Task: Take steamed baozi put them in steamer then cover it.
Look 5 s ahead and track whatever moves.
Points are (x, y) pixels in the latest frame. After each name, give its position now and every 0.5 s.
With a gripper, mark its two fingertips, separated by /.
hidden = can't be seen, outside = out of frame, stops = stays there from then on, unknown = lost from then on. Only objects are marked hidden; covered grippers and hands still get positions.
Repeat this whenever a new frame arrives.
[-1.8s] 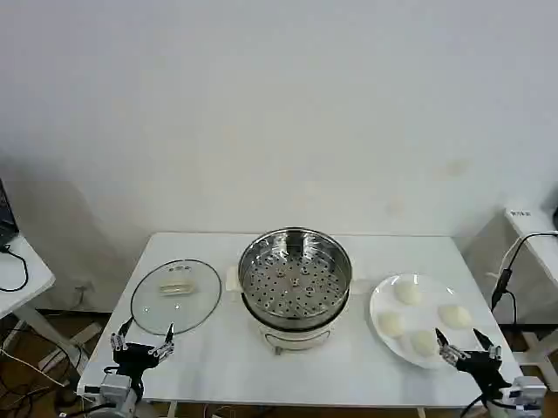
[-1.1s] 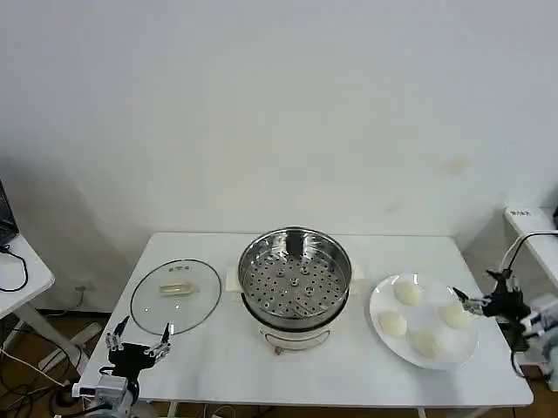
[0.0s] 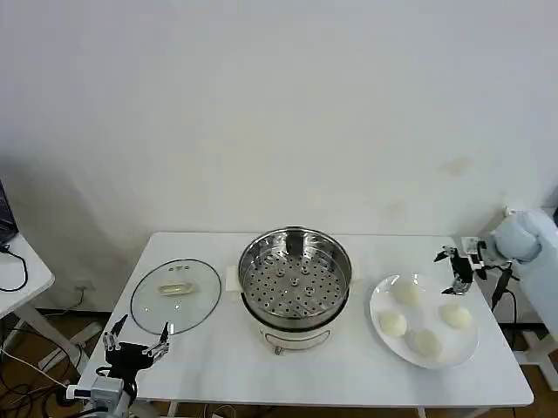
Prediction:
white baozi: (408, 293) (408, 293) (408, 293) (408, 293) (406, 272) (405, 251) (368, 212) (330, 220) (313, 231) (300, 238) (290, 245)
robot's left gripper: (132, 310)/(167, 317) (131, 312)/(167, 318) (132, 313)/(167, 319) (132, 314)/(168, 321) (133, 314)/(168, 320) (135, 310)/(170, 316) (133, 314)/(169, 320) (135, 323)/(170, 329) (132, 319)/(168, 325) (127, 315)/(164, 320) (125, 313)/(162, 319)
robot's right gripper: (434, 294)/(428, 268) (417, 299)/(411, 274) (412, 305)/(406, 281) (407, 302)/(403, 286) (410, 299)/(407, 283) (400, 253)/(398, 236) (357, 216)/(348, 199) (329, 234)/(313, 224) (313, 238)/(295, 233) (301, 247)/(284, 243) (296, 254)/(280, 249)

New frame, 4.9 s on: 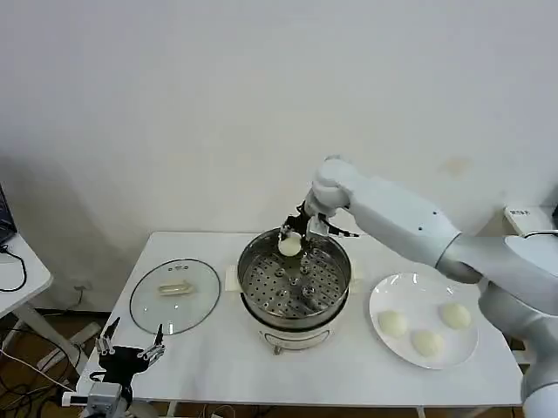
white baozi: (290, 244) (288, 249) (286, 253) stops
robot's left gripper: (125, 313)/(162, 318) (126, 315)/(163, 320) (127, 316)/(163, 321) (130, 314)/(167, 320) (132, 304)/(169, 310) (139, 298)/(176, 305) (143, 300)/(180, 308) (141, 301)/(178, 309) (141, 305)/(176, 311) stops
robot's right gripper: (297, 252)/(280, 248) (294, 262)/(278, 257) (302, 262)/(277, 253) (304, 255)/(278, 243) (329, 236)/(307, 212) (397, 256)/(386, 225) (413, 310)/(406, 281) (410, 331)/(403, 302) (398, 334)/(390, 307) (394, 338)/(385, 312) (393, 339)/(385, 313)

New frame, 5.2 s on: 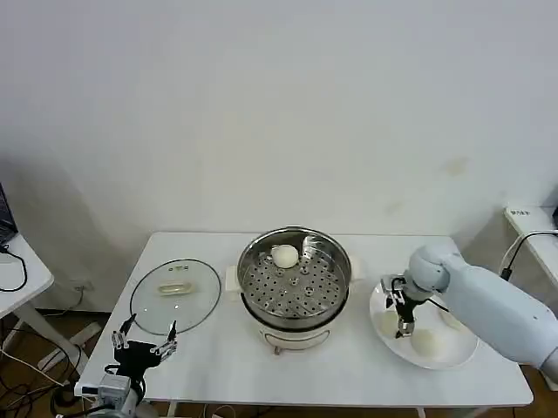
white baozi: (392, 324) (393, 318) (397, 286) (365, 242) (319, 245) (281, 263) (268, 279) stops
robot's left gripper: (140, 309)/(175, 315) (142, 309)/(176, 315) (137, 304)/(173, 310) (136, 300)/(172, 306) (131, 291)/(168, 297) (125, 286)/(163, 292) (125, 285)/(163, 290) (126, 285)/(164, 290) (129, 287)/(166, 292) (131, 290)/(168, 295) (129, 292)/(168, 298)
robot's right gripper: (391, 337)/(384, 314) (394, 330)/(388, 310) (396, 294)/(391, 273) (355, 249)/(351, 227) (307, 261)/(303, 239) (274, 283)/(270, 262) (264, 293)/(260, 274) (263, 295)/(258, 269) (278, 278)/(272, 251) (342, 255)/(332, 225) (397, 278)/(385, 246)

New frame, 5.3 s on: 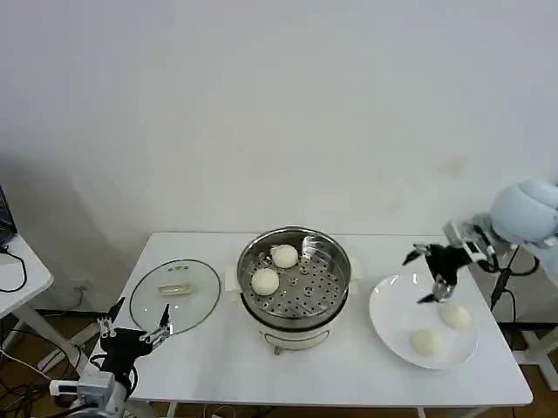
white baozi: (426, 342) (426, 342) (426, 342) (426, 342) (426, 342) (426, 342) (427, 341) (428, 334) (416, 291) (379, 246) (337, 247)
robot's left gripper: (129, 293)/(168, 298) (125, 297)/(165, 302) (129, 297)/(169, 302) (131, 298)/(170, 302) (132, 298)/(171, 302) (133, 296)/(172, 300) (133, 296)/(172, 301) (134, 294)/(172, 299) (134, 297)/(172, 301) (132, 305)/(170, 309) (132, 317)/(170, 319)
robot's right gripper: (415, 310)/(404, 278) (432, 341)/(419, 310) (439, 352)/(425, 322) (437, 354)/(425, 325) (437, 361)/(424, 332) (435, 360)/(424, 332) (431, 358)/(421, 335) (430, 351)/(422, 329) (417, 296)/(412, 274) (370, 251)/(360, 228) (343, 263)/(323, 246)

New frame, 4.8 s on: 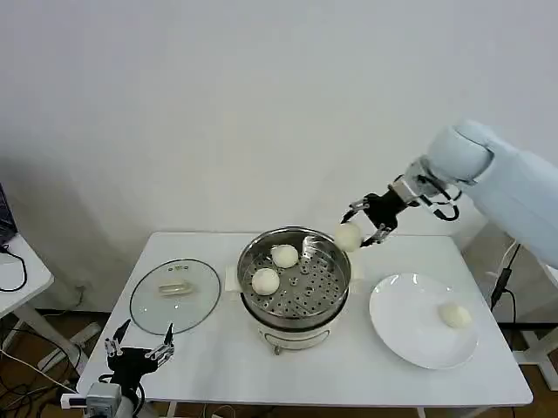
white baozi: (348, 237) (322, 262) (299, 284) (285, 298) (283, 302) stops
robot's left gripper: (134, 314)/(171, 317) (131, 319)/(168, 321) (128, 318)/(167, 320) (126, 317)/(165, 320) (128, 318)/(166, 320) (130, 318)/(168, 320) (131, 314)/(169, 317) (144, 305)/(180, 309) (153, 303)/(188, 308) (150, 307)/(186, 312) (146, 310)/(182, 314)
robot's right gripper: (352, 252)/(335, 232) (330, 273)/(307, 263) (307, 293)/(283, 288) (294, 307)/(270, 304) (299, 312)/(270, 309) (299, 301)/(268, 297) (318, 273)/(289, 260) (364, 251)/(350, 224) (422, 281)/(416, 252) (441, 309)/(438, 281) (450, 319)/(448, 292)

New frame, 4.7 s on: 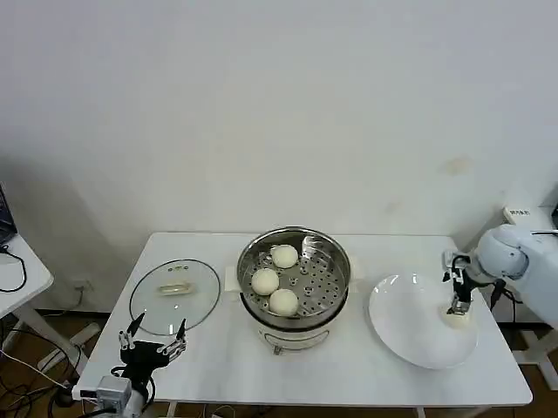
white baozi: (455, 316) (455, 316) (455, 316) (455, 316) (455, 316) (451, 303) (435, 282) (374, 235) (324, 238) (316, 262) (325, 273)
robot's left gripper: (148, 308)/(184, 313) (147, 311)/(183, 315) (146, 312)/(182, 317) (148, 312)/(184, 316) (144, 310)/(179, 314) (142, 313)/(177, 316) (144, 309)/(179, 312) (137, 306)/(174, 309) (134, 298)/(171, 302) stops
robot's right gripper: (444, 313)/(442, 286) (453, 323)/(449, 296) (455, 327)/(448, 301) (458, 329)/(450, 303) (457, 330)/(449, 305) (452, 325)/(446, 306) (435, 290)/(433, 271) (363, 241)/(364, 222) (310, 248)/(310, 228) (315, 281)/(314, 261) (325, 286)/(324, 267)

